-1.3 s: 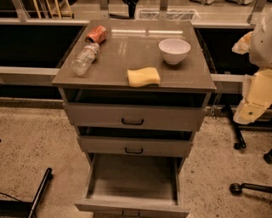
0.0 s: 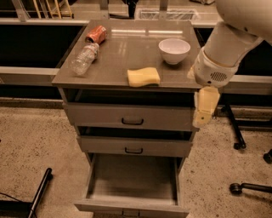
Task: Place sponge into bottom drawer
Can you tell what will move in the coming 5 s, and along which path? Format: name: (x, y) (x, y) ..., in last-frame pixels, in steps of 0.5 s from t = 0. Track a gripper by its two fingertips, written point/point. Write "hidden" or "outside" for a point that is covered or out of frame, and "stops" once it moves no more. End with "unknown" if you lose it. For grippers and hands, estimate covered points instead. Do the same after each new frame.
yellow and green sponge: (144, 77) (144, 77) (144, 77) (144, 77) (143, 77) (144, 78) (146, 81) (150, 94) (150, 100) (152, 123) (154, 135)
robot gripper with yellow fingers: (197, 126)/(188, 76) (184, 112)/(170, 66) (172, 101)/(153, 60) (164, 99)/(145, 61) (156, 96)/(141, 66) (150, 93)/(141, 71) (150, 90)/(144, 76) (155, 103)/(149, 88) (155, 109)/(148, 94) (156, 133)/(153, 119) (158, 146)/(155, 132)

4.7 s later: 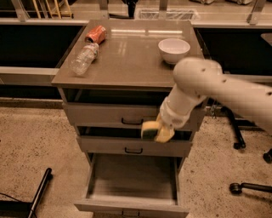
yellow and green sponge: (153, 130) (155, 138) (156, 146) (162, 158) (166, 159) (171, 160) (178, 163) (171, 172) (164, 177) (162, 177) (153, 175)
robot gripper with yellow fingers: (157, 141)/(154, 127) (158, 148)/(156, 135) (159, 156)/(157, 143) (164, 167)/(163, 155) (167, 168)/(166, 156) (171, 169)/(171, 158) (177, 172)/(178, 162) (169, 180)/(171, 171) (161, 184)/(164, 175) (160, 184)/(162, 176) (151, 183)/(153, 175)

